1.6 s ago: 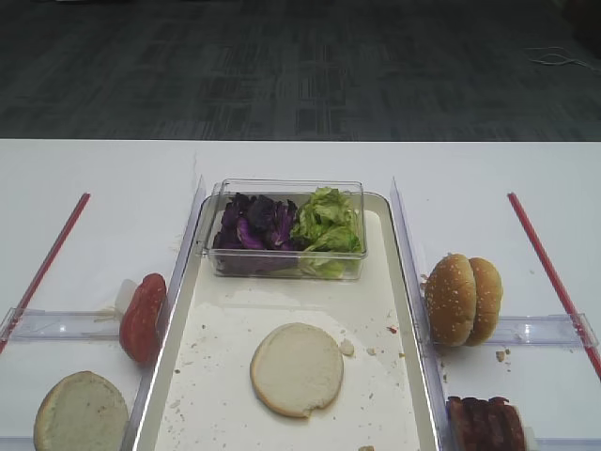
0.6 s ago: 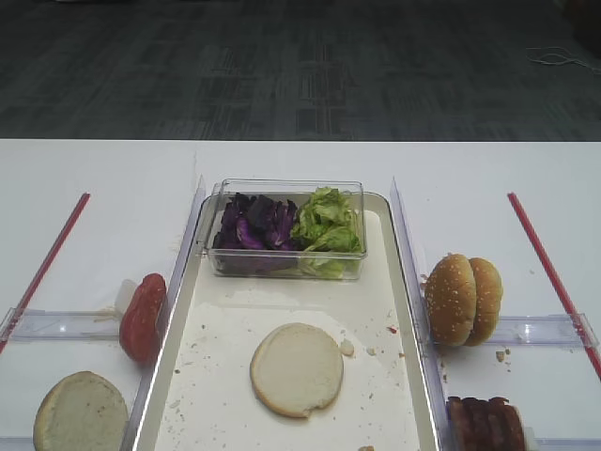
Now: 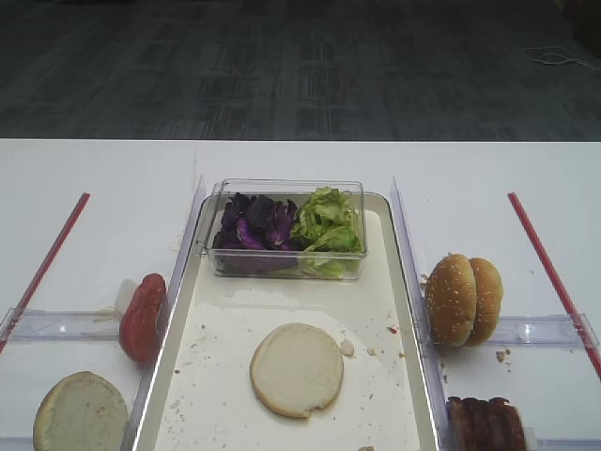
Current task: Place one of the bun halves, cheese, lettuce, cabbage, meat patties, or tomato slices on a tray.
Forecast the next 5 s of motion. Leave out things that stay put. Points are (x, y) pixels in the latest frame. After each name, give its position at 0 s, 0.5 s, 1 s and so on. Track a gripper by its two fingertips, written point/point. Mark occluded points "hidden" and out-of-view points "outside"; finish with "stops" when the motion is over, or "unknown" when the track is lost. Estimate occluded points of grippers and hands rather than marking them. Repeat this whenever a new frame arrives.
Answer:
robot's right gripper: outside outside (554, 244)/outside (539, 204)/(599, 205) (519, 197)/(578, 201) (371, 212)/(423, 204) (311, 202)/(361, 189) (300, 178)/(348, 165) (305, 223)/(347, 209) (306, 227)/(338, 216) (319, 220)/(324, 218)

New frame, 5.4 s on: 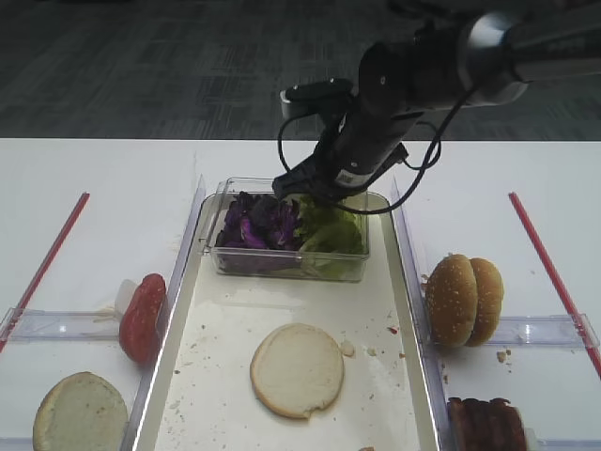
green lettuce leaf: (326, 210) (326, 163) (349, 177) (386, 220) (396, 234) (409, 243) (406, 275) (394, 316) (366, 328) (338, 338) (319, 352)
robot's right gripper: (318, 198)/(323, 197) (320, 144)/(325, 142) (340, 160)/(346, 158) (388, 216)/(393, 214) (389, 217)/(394, 215) (395, 223)/(401, 220) (441, 259)/(447, 256) (386, 296)/(392, 292) (354, 315)/(360, 310) (324, 325)/(330, 321) (306, 337)/(311, 333)

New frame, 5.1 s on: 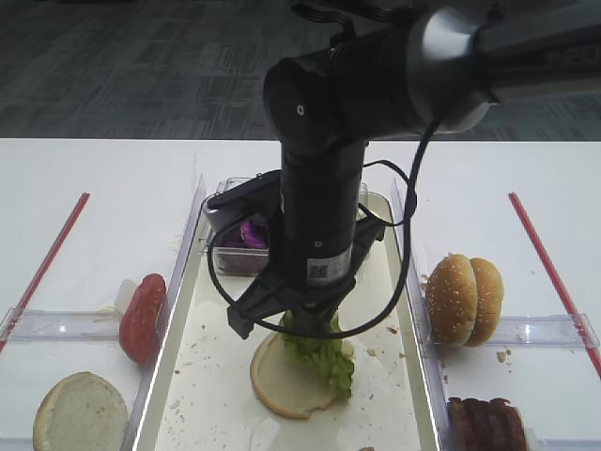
robot's right gripper: (304, 338)/(309, 334) (293, 349)/(298, 345) (290, 352)/(296, 347) (265, 374)/(317, 330) (243, 327)/(298, 285) (232, 280)/(290, 240) (345, 204)/(401, 185) (517, 165)/(581, 165) (523, 166)/(588, 166) (524, 166)/(589, 166) (550, 157)/outside

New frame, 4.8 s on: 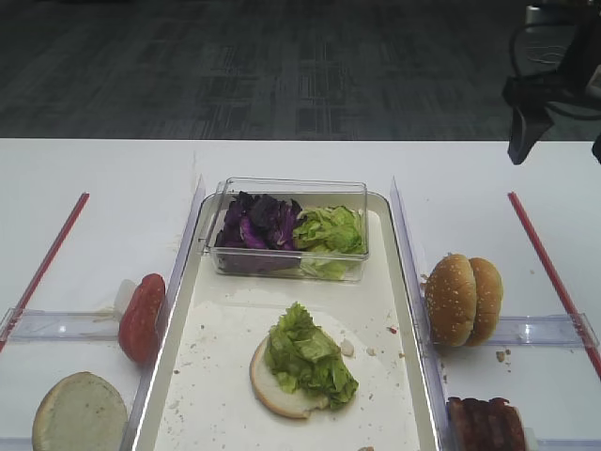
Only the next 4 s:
robot's right gripper: (530, 154)/(596, 153) (586, 216)/outside outside outside outside stops

